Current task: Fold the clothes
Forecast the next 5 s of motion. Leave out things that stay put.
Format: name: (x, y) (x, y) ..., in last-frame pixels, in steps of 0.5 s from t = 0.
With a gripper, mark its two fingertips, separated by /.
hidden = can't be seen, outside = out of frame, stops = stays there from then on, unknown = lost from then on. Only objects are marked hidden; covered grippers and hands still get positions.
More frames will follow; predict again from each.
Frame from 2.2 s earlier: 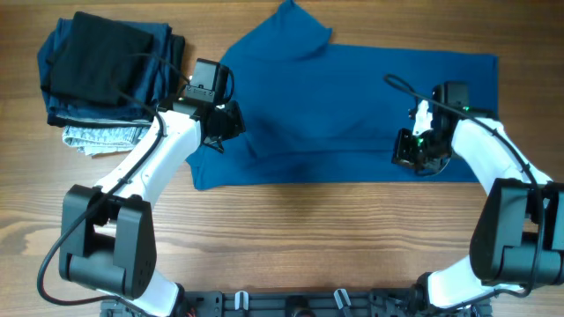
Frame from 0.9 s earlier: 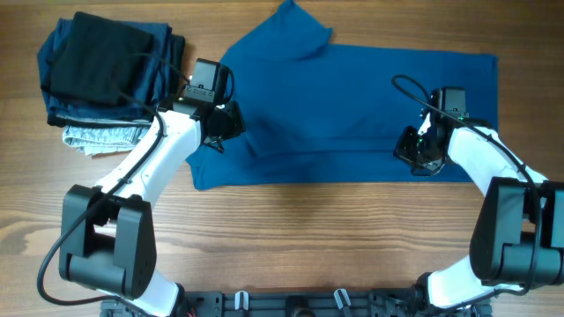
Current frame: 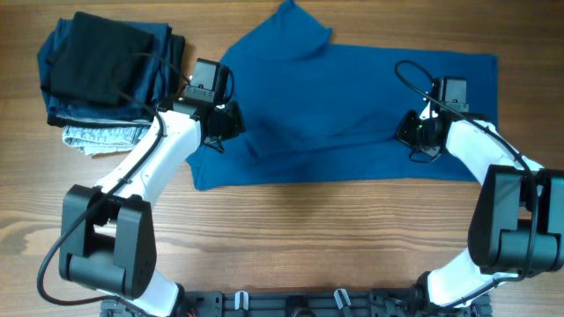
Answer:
robot's left gripper: (229, 127)/(233, 126) (228, 127)/(233, 126) (228, 127)/(233, 126) (213, 124)/(216, 123) (200, 123)/(204, 122) (199, 126)/(204, 124) (199, 127)/(205, 125) (248, 134)/(254, 134) (270, 130)/(282, 137) (265, 148)/(279, 162) (256, 140)/(268, 152)
robot's right gripper: (402, 137)/(402, 137) (406, 105)/(410, 107) (366, 125)/(367, 125) (319, 160)/(320, 160) (316, 158)/(316, 158) (315, 132)/(317, 132) (327, 104)/(336, 102) (412, 118)/(434, 128) (471, 124)/(502, 153) (475, 118)/(505, 147) (475, 117)/(506, 146)

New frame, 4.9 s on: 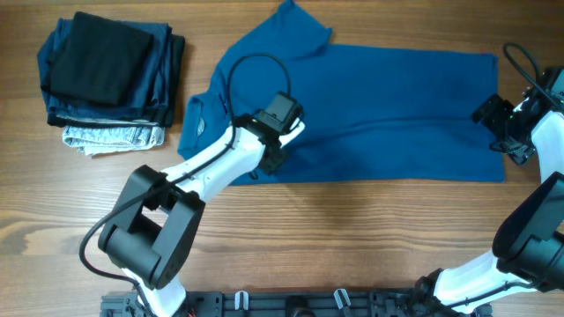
robot's left gripper: (257, 143)/(270, 157) (260, 141)/(273, 155) (265, 149)/(268, 152) (268, 117)/(272, 121) (273, 103)/(281, 111) (197, 75)/(215, 69) (156, 84)/(191, 62) (147, 85)/(182, 62) stops
robot's right gripper: (475, 117)/(506, 146) (475, 117)/(506, 146) (475, 117)/(506, 146) (475, 117)/(506, 146) (475, 117)/(506, 146) (475, 117)/(506, 146) (423, 94)/(451, 107) (279, 131)/(287, 107) (267, 130)/(269, 104) (270, 140)/(270, 126) (267, 123)/(267, 123)

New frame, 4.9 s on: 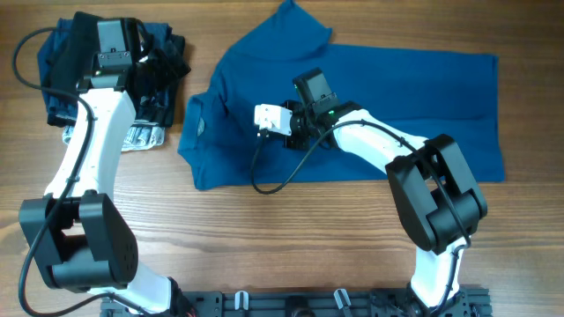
robot's right gripper: (269, 131)/(269, 131) (277, 113)/(278, 112) (290, 103)/(299, 93) (265, 99)/(274, 88) (233, 122)/(240, 101) (238, 118)/(242, 105) (243, 99)/(243, 98) (249, 81)/(251, 78) (287, 85)/(310, 77) (289, 104)/(311, 102) (293, 111)/(302, 111)

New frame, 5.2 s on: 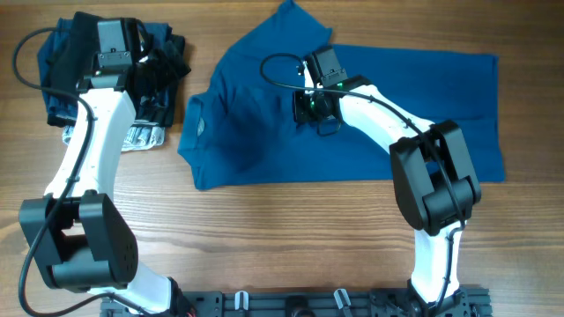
robot's left gripper: (147, 85)/(182, 62) (147, 85)/(182, 62) (147, 85)/(182, 62) (147, 85)/(182, 62) (147, 85)/(182, 62) (147, 85)/(182, 62) (190, 82)/(227, 68) (252, 33)/(259, 32) (253, 6)/(254, 6) (257, 42)/(258, 42) (248, 57)/(248, 57)
robot's right gripper: (297, 111)/(298, 111) (300, 108)/(313, 109) (287, 110)/(293, 110) (304, 107)/(311, 108) (346, 80)/(384, 89) (464, 70)/(509, 89) (499, 82)/(542, 108) stops

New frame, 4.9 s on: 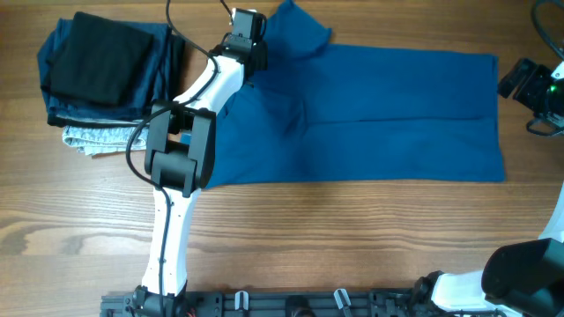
robot's left gripper: (250, 53)/(250, 53) (248, 75)/(248, 75) (238, 41)/(256, 42) outside outside outside outside (254, 2)/outside (252, 4)/(269, 2) (245, 7)/(275, 4) (247, 3)/(263, 1)
robot's right gripper: (502, 83)/(545, 109) (502, 83)/(545, 109) (502, 83)/(545, 109) (526, 48)/outside (516, 25)/(562, 43) outside/(545, 1) (468, 45)/(509, 54) (476, 52)/(512, 61) (472, 58)/(502, 68) (479, 62)/(487, 64) (481, 63)/(482, 64)

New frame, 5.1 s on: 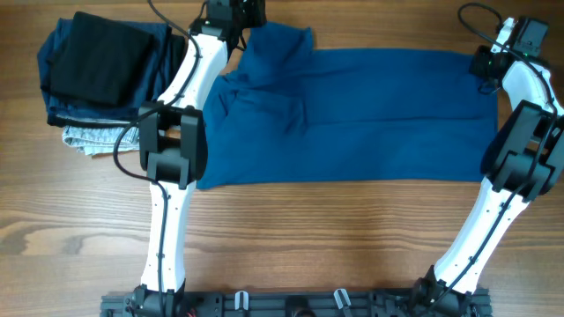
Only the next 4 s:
blue t-shirt: (340, 112) (340, 112) (340, 112) (340, 112) (340, 111) (340, 111) (339, 121) (338, 131) (333, 137)
robot's left gripper: (245, 4)/(265, 2) (247, 25)/(267, 23) (250, 27)/(268, 29) (258, 31)/(258, 31) (257, 24)/(257, 24) (251, 13)/(251, 13) (237, 33)/(237, 33) (229, 71)/(229, 71) (222, 92)/(222, 92)
robot's right gripper: (481, 64)/(482, 64) (481, 63)/(482, 64) (481, 63)/(483, 64) (482, 64)/(482, 64) (476, 66)/(476, 66) (491, 48)/(491, 48) (488, 63)/(489, 63) (491, 94)/(492, 94) (507, 125)/(507, 125)

